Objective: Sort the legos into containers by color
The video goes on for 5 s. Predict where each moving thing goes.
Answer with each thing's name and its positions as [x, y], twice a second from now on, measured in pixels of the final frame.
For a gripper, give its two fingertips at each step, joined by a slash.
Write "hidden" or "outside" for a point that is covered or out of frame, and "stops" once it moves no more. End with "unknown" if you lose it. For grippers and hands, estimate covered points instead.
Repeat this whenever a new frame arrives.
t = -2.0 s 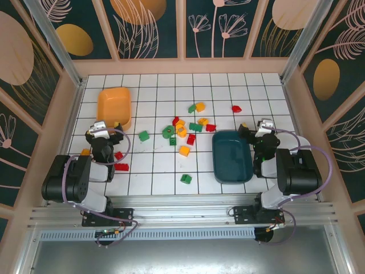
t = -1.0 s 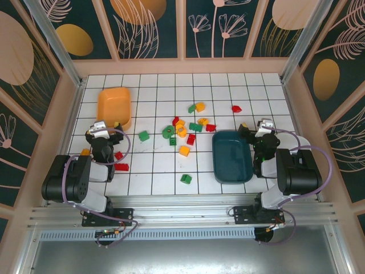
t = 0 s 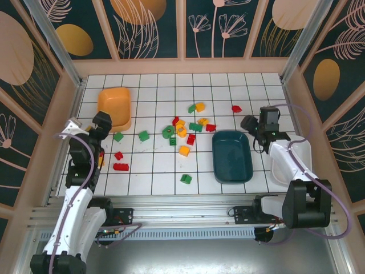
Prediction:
teal container: [232, 156] [230, 157] [222, 154] [203, 134] [177, 113] [151, 100] [150, 102] [149, 104] stops
robot's left gripper: [91, 126]/[102, 112] [110, 130]/[120, 119] [106, 126]/[118, 114] [106, 127]/[117, 115] [107, 129]/[119, 115] [107, 129]/[119, 116] [108, 130]/[120, 117] [116, 125]/[126, 114] [146, 125]/[157, 118] [145, 122]/[156, 115] [144, 121]/[156, 115]
robot's right gripper: [246, 121]/[256, 128] [241, 144]/[247, 148] [239, 147]/[240, 147] [237, 127]/[237, 127] [183, 90]/[183, 90] [167, 89]/[167, 89] [163, 92]/[166, 93] [170, 85]/[177, 87] [270, 119]/[280, 128] [256, 132]/[264, 140] [270, 128]/[279, 139]

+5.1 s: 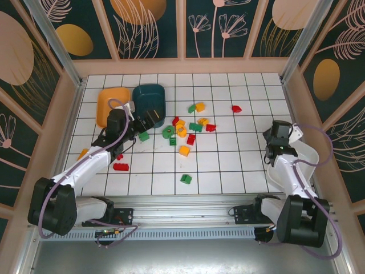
white container: [293, 165] [281, 160] [249, 147] [235, 144] [232, 143] [230, 140] [229, 134] [205, 86] [190, 84] [185, 91] [182, 99]
green lego brick: [192, 108] [192, 108] [192, 108] [192, 108] [192, 108] [192, 108] [192, 108] [192, 108] [192, 110] [195, 115] [198, 121]
robot's left gripper: [144, 121]/[156, 114] [145, 122]/[157, 115] [142, 120]/[155, 114] [140, 120]/[153, 113] [143, 118]/[156, 111] [142, 120]/[155, 113] [140, 119]/[154, 112] [132, 120]/[146, 111] [131, 123]/[145, 114] stops
robot's right gripper: [273, 132]/[282, 145] [265, 142]/[270, 148] [232, 136]/[234, 137] [228, 123]/[238, 130] [247, 142]/[256, 149] [244, 145]/[247, 146] [245, 141]/[246, 141] [220, 91]/[221, 91] [202, 83]/[203, 83] [197, 98]/[198, 98] [195, 100]/[199, 101]

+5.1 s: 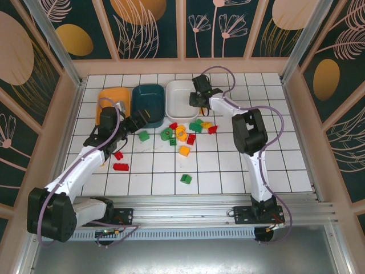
yellow lego brick: [202, 109] [202, 109] [202, 109] [202, 108] [202, 103] hidden [200, 97] stops
robot's left gripper: [132, 123]/[146, 115] [135, 125]/[148, 117] stops
robot's right gripper: [194, 101]/[200, 101] [217, 95]/[225, 98] [203, 116]/[211, 115] [203, 112]/[212, 109] [201, 107]/[210, 104] [199, 105]/[207, 101] [198, 104]/[203, 101] [202, 103]/[205, 102] [198, 87]/[209, 85] [195, 88]/[205, 87] [196, 87]/[206, 86]

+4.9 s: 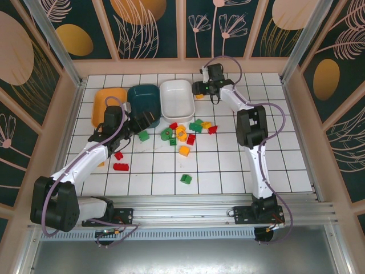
yellow lego brick: [200, 94] [200, 94] [200, 94] hidden hidden hidden [176, 109] stops
robot's left gripper: [138, 125]/[151, 117] [138, 125]/[151, 117] [138, 125]/[151, 118] [137, 125]/[150, 118] [124, 129]/[139, 119] [120, 134]/[135, 123] [144, 139]/[156, 132] [162, 136]/[174, 131] [158, 135]/[171, 130] [146, 138]/[159, 131] [129, 138]/[143, 128]
robot's right gripper: [195, 89]/[204, 88] [198, 84]/[208, 84] [196, 93]/[206, 92] [198, 93]/[204, 93] [188, 86]/[196, 85] [173, 94]/[184, 91] [233, 97]/[250, 102] [232, 108]/[245, 112] [233, 109]/[241, 111] [231, 109]/[238, 112] [216, 103]/[223, 104]

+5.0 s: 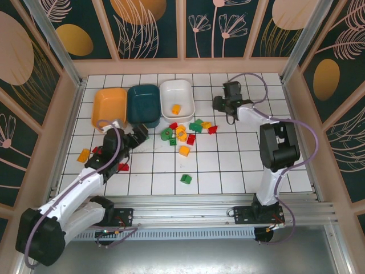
green lego brick: [144, 136] [144, 136] [144, 136] [144, 136] hidden hidden hidden hidden hidden [116, 108] [116, 108]
robot's left gripper: [129, 138]/[143, 128] [110, 141]/[122, 127] [114, 143]/[125, 130] [129, 139]/[143, 130] [133, 138]/[148, 132] [140, 137]/[148, 134] [137, 126]/[143, 124] [109, 115]/[113, 110] [102, 109]/[115, 96] [111, 141]/[121, 127] [115, 141]/[123, 127]
robot's right gripper: [217, 103]/[224, 104] [147, 100]/[155, 99] [141, 106]/[152, 103] [160, 108]/[173, 105] [191, 127]/[204, 126] [196, 123]/[208, 123] [199, 121]/[211, 121] [194, 124]/[206, 124] [189, 133]/[203, 131] [184, 147]/[197, 144] [179, 153]/[191, 149]

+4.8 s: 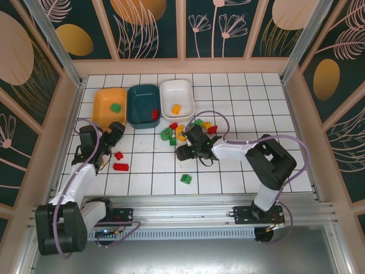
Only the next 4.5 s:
yellow lego brick: hidden hidden [181, 147] [181, 146] hidden hidden hidden hidden [188, 110] [188, 110]
robot's left gripper: [112, 141]/[121, 127] [116, 143]/[124, 130] [115, 138]/[124, 126] [117, 145]/[125, 134] [119, 150]/[128, 139] [120, 151]/[128, 140] [120, 151]/[128, 140] [107, 142]/[118, 130] [106, 154]/[116, 141] [111, 160]/[119, 151]
robot's right gripper: [180, 153]/[192, 150] [181, 152]/[189, 149] [180, 156]/[186, 153] [176, 133]/[185, 130] [177, 141]/[187, 136] [174, 148]/[182, 142] [176, 150]/[181, 147] [179, 101]/[185, 99] [174, 102]/[186, 99] [180, 117]/[192, 115]

